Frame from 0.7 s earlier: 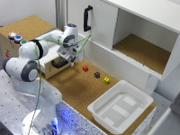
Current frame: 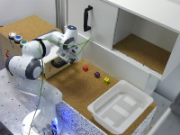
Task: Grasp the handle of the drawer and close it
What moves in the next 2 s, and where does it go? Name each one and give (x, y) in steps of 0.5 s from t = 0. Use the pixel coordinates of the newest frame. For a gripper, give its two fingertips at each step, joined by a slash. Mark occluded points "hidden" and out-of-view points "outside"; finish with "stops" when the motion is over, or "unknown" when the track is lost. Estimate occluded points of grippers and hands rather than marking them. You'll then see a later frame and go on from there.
wooden drawer with black handle: (52, 59) (48, 56) (45, 52) (42, 50) (41, 48)
robot gripper: (58, 63)/(61, 64) (54, 59)/(57, 60) (50, 54)/(52, 56) (48, 52)/(50, 53) (48, 50)/(50, 51)

